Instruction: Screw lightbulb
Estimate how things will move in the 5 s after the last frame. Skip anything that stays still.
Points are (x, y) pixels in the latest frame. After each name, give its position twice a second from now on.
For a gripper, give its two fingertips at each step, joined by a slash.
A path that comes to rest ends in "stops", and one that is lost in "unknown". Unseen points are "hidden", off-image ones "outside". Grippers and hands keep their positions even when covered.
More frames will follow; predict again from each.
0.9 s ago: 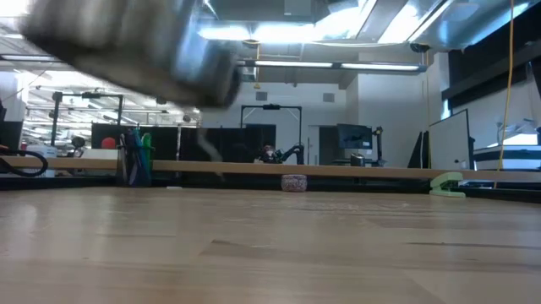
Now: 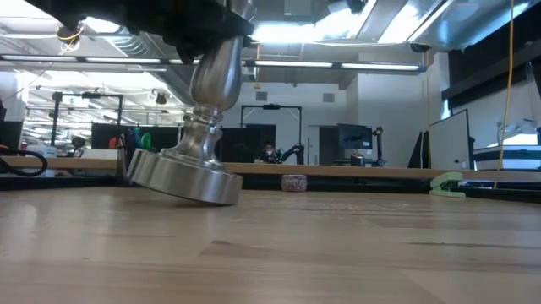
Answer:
brushed metal lamp base: (200, 114) (191, 115) stops
white light bulb: hidden (350, 51) (374, 101) (380, 169) (378, 183) stops
robot's left gripper: (253, 41)/(255, 33) (243, 65)/(246, 48) (190, 65)/(183, 40) (133, 114)/(124, 99) (132, 114)/(124, 99) (151, 50)/(146, 42) (143, 41)/(142, 39) (141, 39)/(139, 37) (134, 50)/(132, 48) (133, 61)/(131, 58) (133, 61)/(131, 59)
robot's right gripper: outside (348, 51)/(344, 63) (383, 108)/(378, 118) (410, 195)/(403, 196) (408, 189)/(395, 188) (403, 80)/(398, 85) (422, 47)/(415, 53) (427, 46)/(419, 53) (409, 89)/(408, 95) (416, 93)/(414, 100) (417, 94)/(414, 100)

